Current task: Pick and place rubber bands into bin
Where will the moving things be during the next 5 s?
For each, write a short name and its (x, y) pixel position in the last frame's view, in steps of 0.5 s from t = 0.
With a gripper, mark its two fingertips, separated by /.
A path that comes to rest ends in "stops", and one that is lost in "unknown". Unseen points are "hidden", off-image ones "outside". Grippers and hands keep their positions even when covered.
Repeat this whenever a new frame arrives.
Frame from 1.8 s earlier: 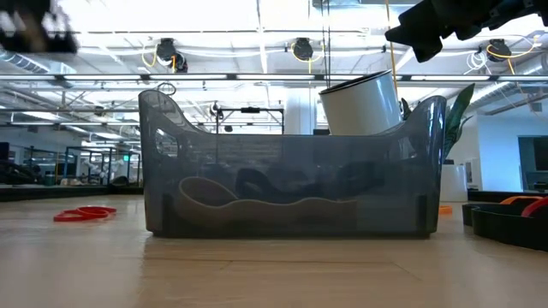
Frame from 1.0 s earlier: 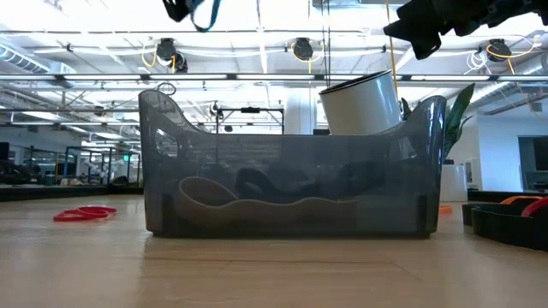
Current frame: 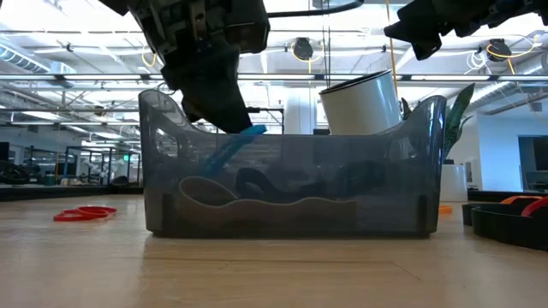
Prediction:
blue rubber band: (230, 152) (235, 151) (253, 184) stops
red rubber band: (85, 214) (85, 214) (85, 214) (85, 214) (85, 214) (85, 214) (85, 214) (84, 214) (83, 214) (82, 211) (79, 198)
robot's left gripper: (251, 138)/(251, 137) (258, 133)/(259, 129) (256, 97)/(257, 67) (177, 18)/outside (141, 53)/(119, 33) (120, 148)/(95, 146) (125, 171)/(98, 171) (114, 194)/(83, 197) (102, 222)/(70, 228) (103, 223)/(73, 229) (89, 221)/(88, 221)

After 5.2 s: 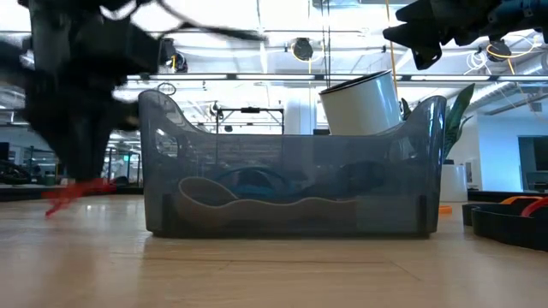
red rubber band: (77, 193) (142, 99) (207, 5) (230, 70) (252, 134) (270, 186) stops
robot's left gripper: (87, 187)/(87, 187) outside outside (264, 101)/(264, 100) (264, 115)/(264, 111) (279, 90)/(278, 85) outside outside stops
robot's right gripper: (395, 18)/(384, 35) (394, 16)/(384, 33) (395, 16)/(384, 33) (395, 18)/(384, 35) (396, 19)/(385, 36) (396, 19)/(385, 36) outside/(393, 14) outside/(431, 13) (497, 120)/(480, 131) (514, 199)/(495, 204) (519, 225)/(505, 229)

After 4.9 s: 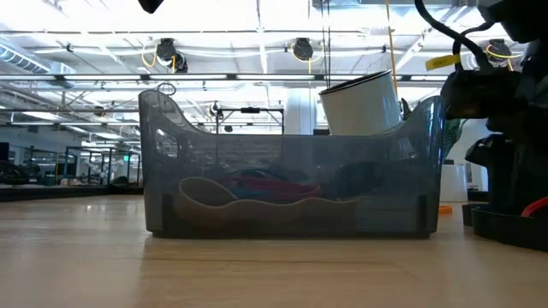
wide black rubber band: (515, 225) (515, 225) (516, 225) (510, 201) (491, 135) (442, 76) (375, 63) (318, 74) (305, 161) (300, 173) (294, 185)
red rubber band: (538, 211) (538, 211) (538, 211) (532, 209) (520, 213) (506, 219) (508, 220) stops
robot's right gripper: (519, 223)/(502, 227) (514, 220)/(497, 225) (515, 226)/(502, 227) (490, 201)/(490, 202) (459, 100)/(459, 100) outside outside (291, 25)/(291, 25) (288, 122)/(288, 122) (293, 127)/(292, 127) (294, 126)/(288, 126)

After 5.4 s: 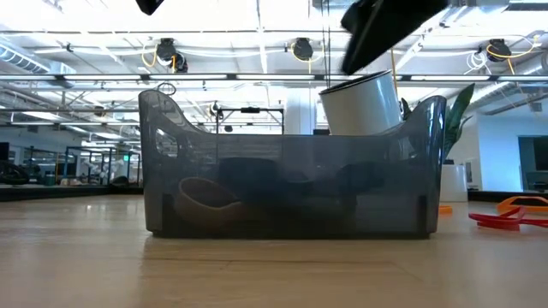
robot's right gripper: (360, 61)/(349, 69) (445, 17)/(424, 34) (530, 144)/(494, 156) (540, 197)/(506, 203) (541, 198)/(505, 202) (542, 199)/(504, 202) (541, 197)/(504, 200) (532, 209)/(492, 205) (511, 228)/(509, 228) (493, 165)/(493, 165) outside

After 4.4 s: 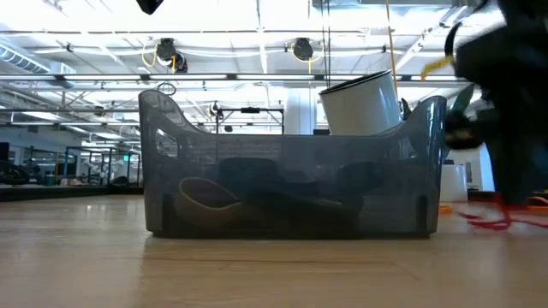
red rubber band: (503, 217) hidden hidden (304, 53) (308, 149) (311, 171) stops
robot's right gripper: (501, 196)/(501, 196) (408, 15)/(408, 15) outside (312, 36)/(312, 36) (320, 148)/(320, 148) (322, 160)/(319, 159) (325, 159)/(310, 156) (293, 136)/(279, 135) (286, 121)/(273, 121) (348, 8)/(333, 24) (464, 45)/(461, 58)

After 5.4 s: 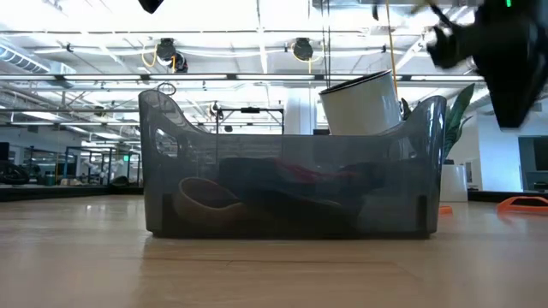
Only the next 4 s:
orange rubber band: (525, 205) (523, 210) (523, 210) (516, 199) (509, 188) hidden hidden (313, 115) (317, 143)
robot's right gripper: (509, 132)/(517, 131) (517, 214)/(527, 214) (528, 213)/(536, 213) (534, 213)/(534, 213) (501, 181)/(501, 181) outside outside (319, 66)/(319, 66) (327, 156)/(327, 157)

